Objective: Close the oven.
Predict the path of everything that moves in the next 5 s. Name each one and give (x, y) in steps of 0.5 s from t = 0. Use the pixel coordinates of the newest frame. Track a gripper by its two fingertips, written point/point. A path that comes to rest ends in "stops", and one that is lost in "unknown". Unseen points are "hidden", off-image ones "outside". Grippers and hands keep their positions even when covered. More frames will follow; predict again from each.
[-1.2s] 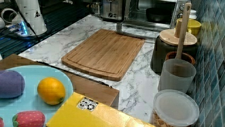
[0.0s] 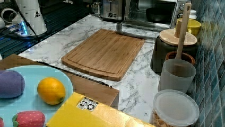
glass toaster oven door: (142, 29) (142, 29) (142, 29) (142, 29) (142, 29) (142, 29) (142, 29) (142, 28) (143, 24) (145, 20) (146, 17)
robot gripper: outside outside (136, 27)/(139, 28) (135, 28)/(138, 28) (134, 29)/(137, 30) (133, 30)/(136, 31) (133, 31)/(136, 32) (134, 31)/(137, 31) (136, 25)/(139, 25) (138, 19)/(141, 20) (141, 12)/(144, 12)

